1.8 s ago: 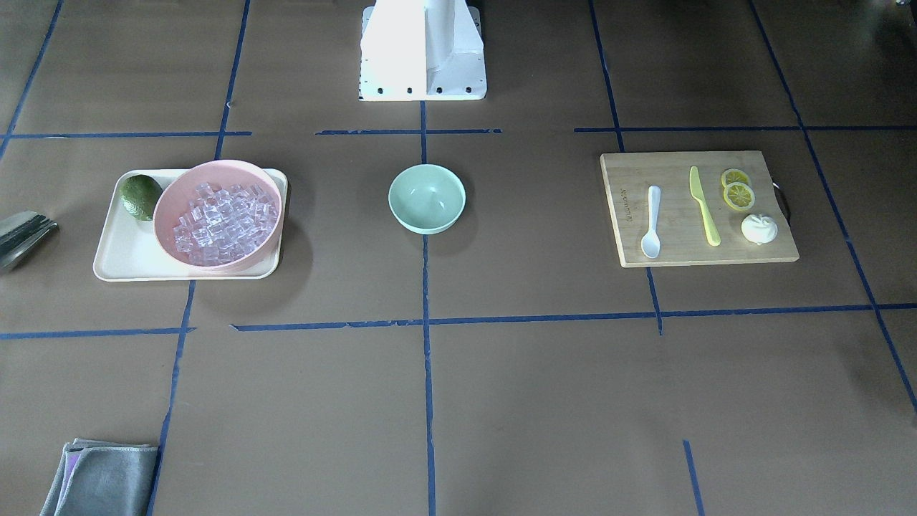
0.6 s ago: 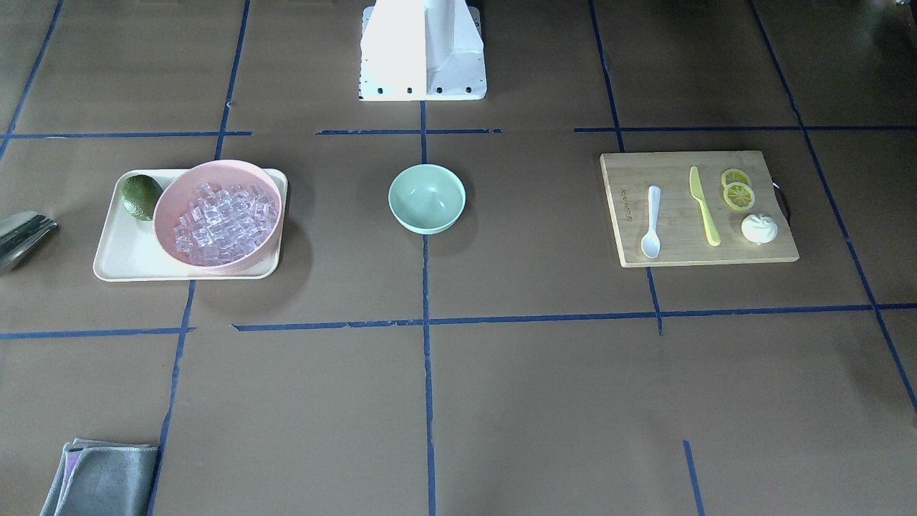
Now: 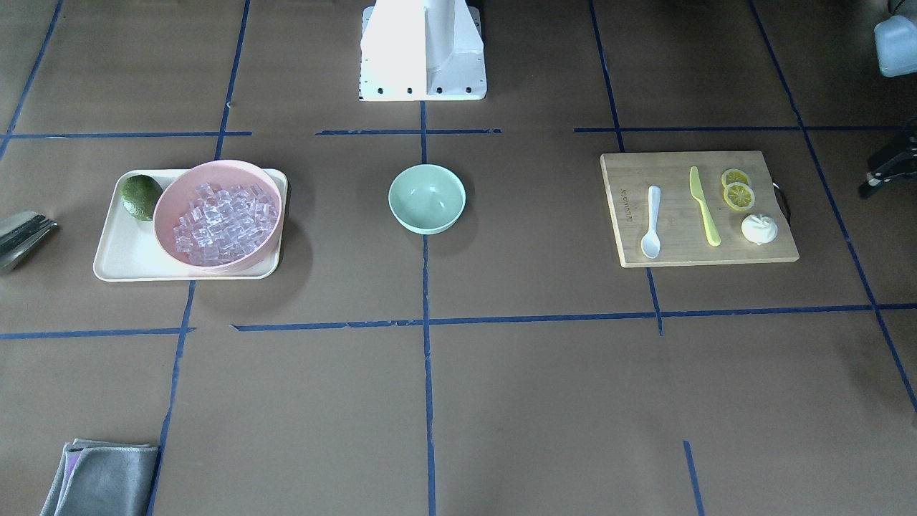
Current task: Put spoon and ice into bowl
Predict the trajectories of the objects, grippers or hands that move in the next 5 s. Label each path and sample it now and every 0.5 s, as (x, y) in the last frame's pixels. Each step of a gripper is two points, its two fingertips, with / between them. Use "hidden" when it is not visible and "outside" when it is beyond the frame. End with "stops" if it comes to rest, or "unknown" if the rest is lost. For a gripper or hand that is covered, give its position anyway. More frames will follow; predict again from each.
white plastic spoon: (652, 224) (652, 224) (652, 224) (652, 224) (652, 224) (623, 221) (569, 216) (517, 212) (474, 198) (436, 186) (436, 188)
robot's left gripper: outside/(866, 194) (783, 223)/(732, 212) (708, 233)/(657, 225) (683, 239)/(638, 229) (668, 234)/(637, 226) (653, 229)/(646, 227) (623, 217)/(616, 216) (515, 214)/(508, 212) (446, 189)/(439, 187) (435, 179)/(416, 171) (456, 184)/(407, 165)

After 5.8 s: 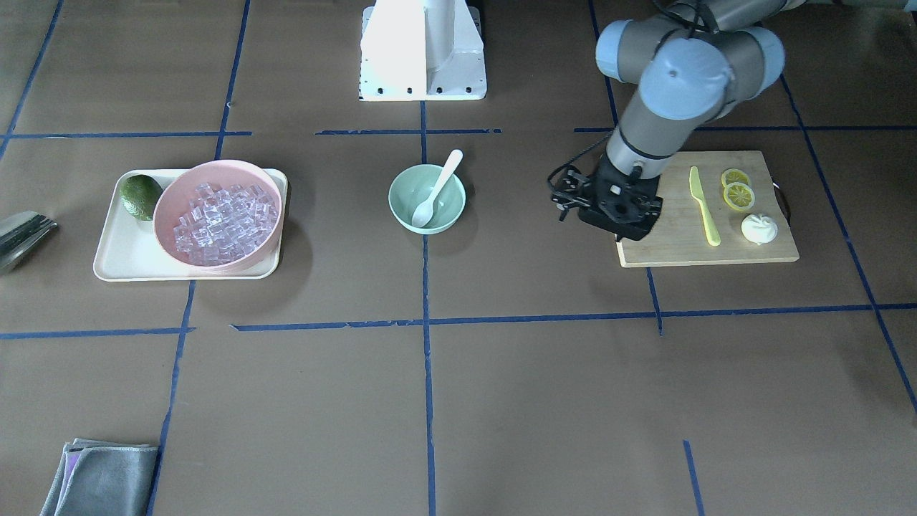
robot's left gripper: (661, 246)/(608, 226) (860, 233)/(802, 217) outside/(910, 180) outside outside stops
robot's right gripper: outside outside outside outside outside (104, 183)/(43, 202) (219, 183)/(161, 205) (240, 187)/(185, 208) (236, 202)/(182, 224) (236, 206)/(184, 226) (225, 212)/(197, 223)

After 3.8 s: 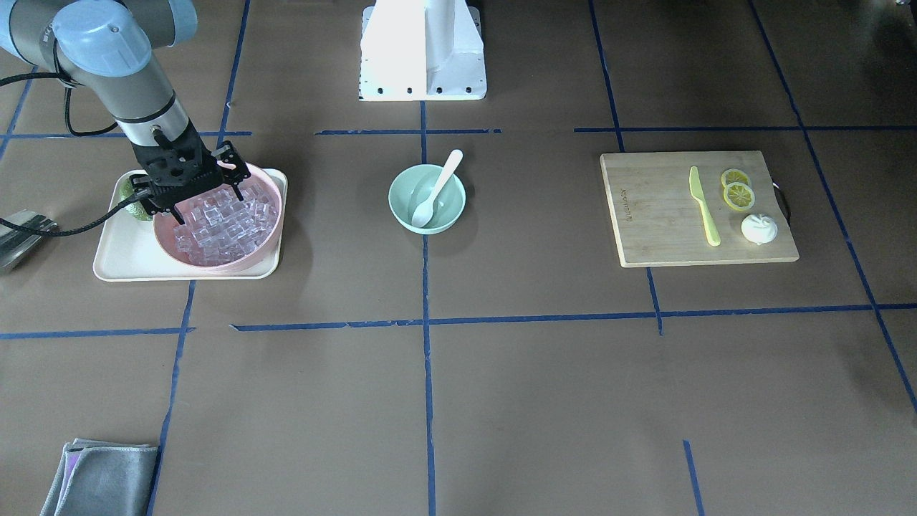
clear ice cube: (212, 218) (212, 218) (212, 218) (212, 218) (230, 211) (285, 195) (360, 191) (415, 194) (418, 204) (421, 213) (423, 218)
robot's right gripper: (237, 198)/(182, 219) (236, 204)/(183, 225) (235, 207)/(185, 226) (217, 215)/(204, 220) (231, 212)/(218, 215) (304, 195)/(291, 194) (384, 189)/(372, 186) (421, 198)/(409, 195) (421, 201)/(410, 198) (431, 201)/(406, 194) (443, 201)/(394, 191)

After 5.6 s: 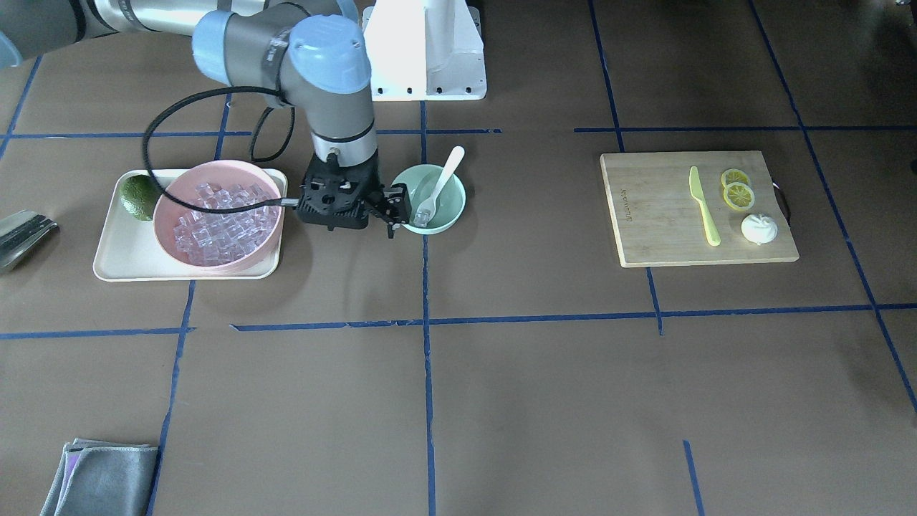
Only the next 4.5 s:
robot's left gripper: outside/(914, 168) outside outside outside outside outside outside stops
robot's right gripper: (384, 236)/(329, 230) (294, 252)/(231, 254) (139, 244)/(67, 256) outside outside outside stops

